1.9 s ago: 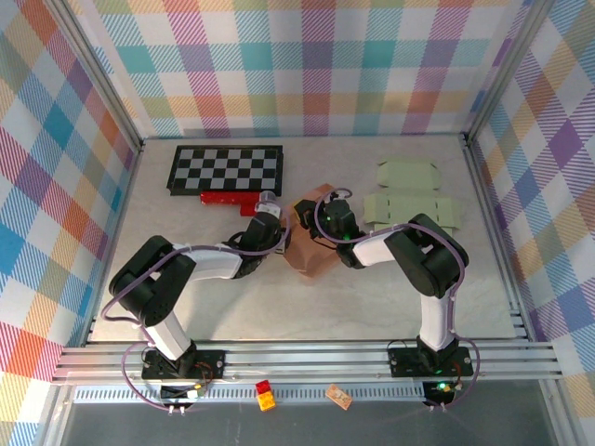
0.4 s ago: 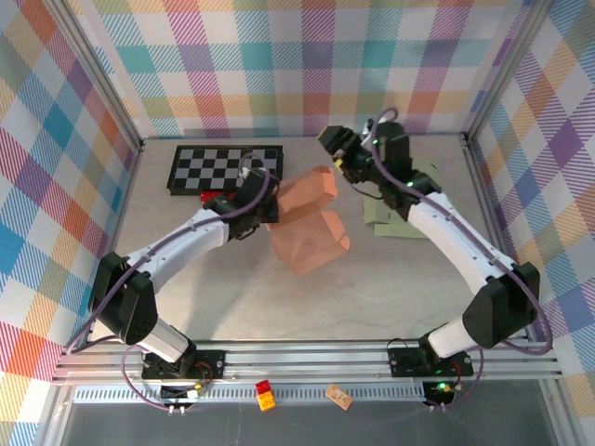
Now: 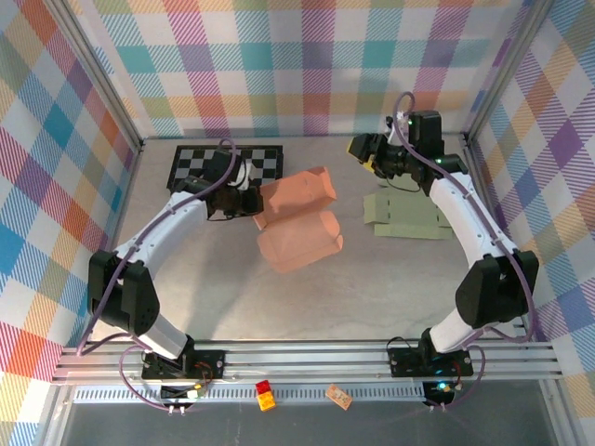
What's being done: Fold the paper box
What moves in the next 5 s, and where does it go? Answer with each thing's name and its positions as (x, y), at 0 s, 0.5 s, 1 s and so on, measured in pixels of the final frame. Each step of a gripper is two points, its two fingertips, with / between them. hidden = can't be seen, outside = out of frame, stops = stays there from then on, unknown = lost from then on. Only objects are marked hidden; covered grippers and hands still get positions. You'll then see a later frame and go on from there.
salmon pink paper box: (298, 218) (307, 214) (310, 204) (310, 204) (310, 203) (310, 198) (311, 193) stops
robot's left gripper: (258, 207)/(260, 207) (274, 203)/(275, 203) (279, 193)/(280, 193) (279, 193)/(280, 193) (279, 193)/(280, 193) (279, 192)/(280, 192) (278, 188)/(279, 188) (284, 186)/(285, 186) stops
robot's right gripper: (347, 150)/(358, 160) (343, 174)/(349, 181) (351, 183)/(360, 196) (341, 174)/(349, 191) (336, 169)/(343, 187) (333, 167)/(339, 186) (352, 148)/(360, 163) (349, 151)/(356, 162) (347, 153)/(353, 163) (345, 152)/(350, 161) (349, 154)/(355, 163)

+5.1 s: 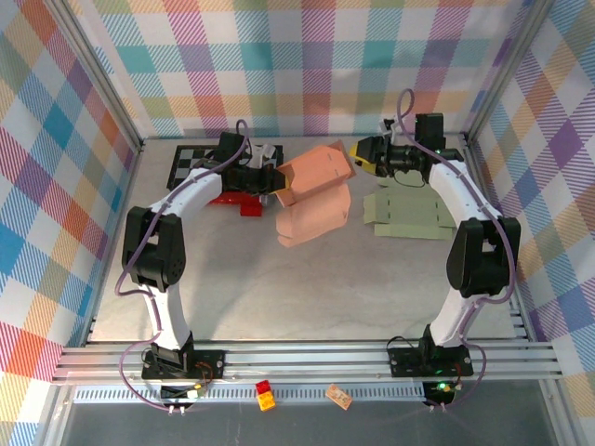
robot's right gripper: (350, 154)/(356, 162) (340, 155)/(345, 164) (339, 162)/(345, 169) (333, 159)/(340, 163) (328, 167)/(335, 168) (328, 170)/(331, 170) (330, 171)/(333, 171) (330, 171)/(335, 170) (332, 172)/(336, 170) (334, 170)/(336, 169) (328, 175)/(341, 171)

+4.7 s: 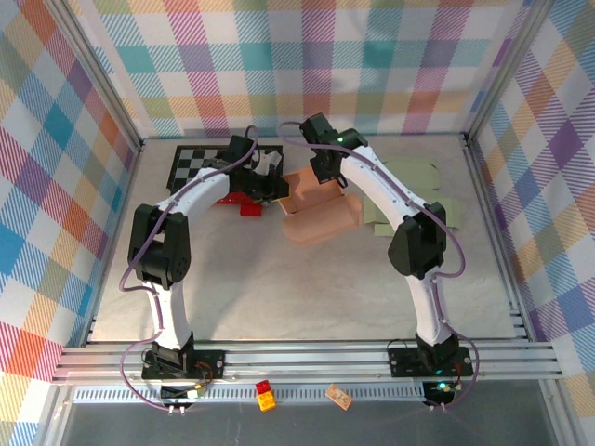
salmon pink paper box: (320, 202) (319, 202) (319, 202) (322, 214) (324, 226) (324, 235) (324, 243) stops
robot's left gripper: (290, 196)/(291, 196) (290, 194)/(291, 194) (290, 193)/(291, 193) (292, 194)/(293, 194) (299, 226)/(304, 225) (298, 229)/(306, 228) (295, 229)/(303, 229) (296, 232)/(297, 232) (295, 241)/(300, 240) (296, 242)/(297, 242) (290, 243)/(301, 243)
robot's right gripper: (335, 169)/(337, 168) (332, 184)/(342, 181) (340, 182)/(342, 181) (341, 185)/(343, 185) (350, 226)/(352, 226) (349, 231)/(350, 231) (348, 231)/(350, 231) stops

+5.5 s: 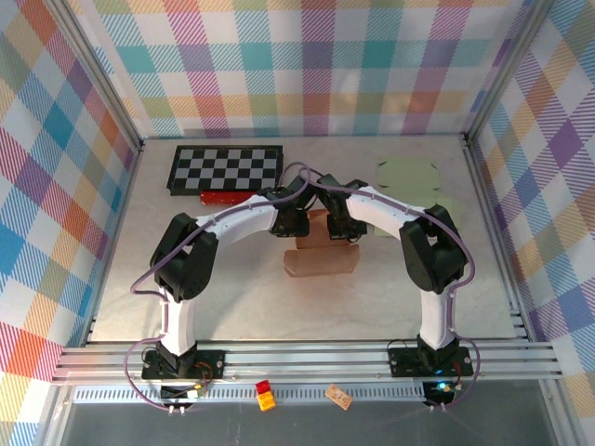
salmon pink paper box: (323, 244) (321, 242) (320, 241) (322, 240) (324, 244) (323, 246) (321, 247) (315, 245) (309, 242) (307, 239) (311, 237)
robot's left gripper: (288, 231)/(300, 230) (294, 227)/(297, 227) (295, 225)/(296, 225) (295, 224)/(299, 224) (299, 226)/(302, 226) (298, 228)/(299, 228) (291, 229)/(303, 229) (294, 228)/(310, 227) (254, 193)/(268, 189) (259, 252)/(265, 249) (284, 233)/(289, 229)
robot's right gripper: (347, 235)/(349, 235) (347, 237)/(349, 237) (346, 237)/(348, 237) (348, 237)/(350, 237) (349, 240)/(350, 240) (348, 242)/(350, 242) (348, 245)/(350, 245) (343, 248)/(344, 248) (333, 261)/(335, 262) (325, 264)/(328, 267) (321, 243)/(334, 262)

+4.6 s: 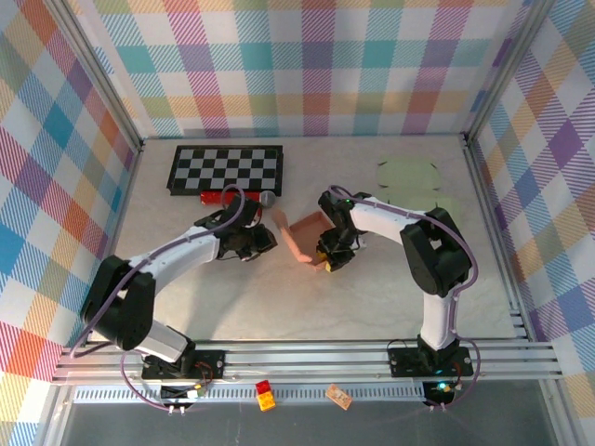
salmon pink paper box: (307, 238) (312, 237) (317, 236) (322, 234) (324, 237) (323, 233) (323, 230) stops
robot's left gripper: (268, 249)/(273, 246) (285, 232)/(291, 228) (289, 228)/(295, 224) (291, 226)/(297, 222) (267, 220)/(278, 215) (256, 244)/(268, 240) (259, 250)/(276, 247) (267, 235)/(285, 235) (271, 231)/(288, 234) (275, 226)/(292, 230) (282, 218)/(294, 221)
robot's right gripper: (323, 262)/(328, 269) (322, 235)/(336, 255) (301, 216)/(319, 221) (300, 224)/(307, 225) (309, 210)/(310, 211) (319, 206)/(319, 207) (315, 195)/(322, 210) (332, 174)/(356, 183) (358, 224)/(375, 221) (349, 211)/(361, 200) (343, 210)/(350, 202)

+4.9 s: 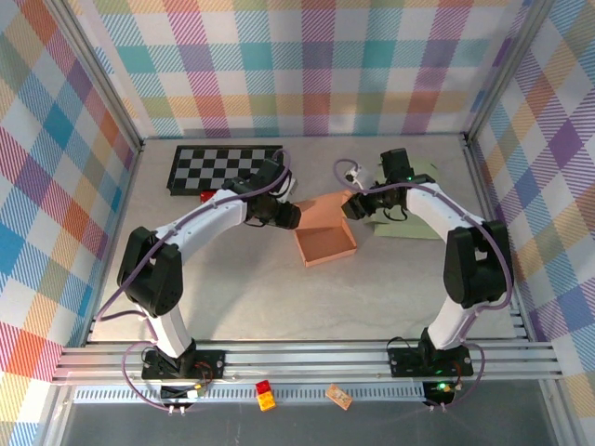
salmon pink paper box: (324, 228) (323, 229) (322, 230) (321, 228) (319, 226) (316, 217) (314, 208) (314, 203) (318, 201) (318, 200) (317, 211)
robot's left gripper: (281, 219)/(295, 222) (285, 219)/(295, 221) (275, 214)/(292, 218) (279, 217)/(291, 220) (283, 221)/(287, 223) (284, 214)/(285, 215) (287, 199)/(288, 199) (291, 194)/(292, 194) (292, 193)/(292, 193) (293, 203)/(293, 203) (294, 206)/(295, 206)
robot's right gripper: (343, 209)/(351, 200) (346, 207)/(348, 204) (345, 207)/(346, 206) (344, 207)/(345, 206) (344, 207)/(345, 206) (341, 205)/(341, 204) (339, 190)/(340, 190) (338, 191)/(339, 191) (338, 181)/(339, 181) (338, 194)/(338, 194) (331, 204)/(352, 209)

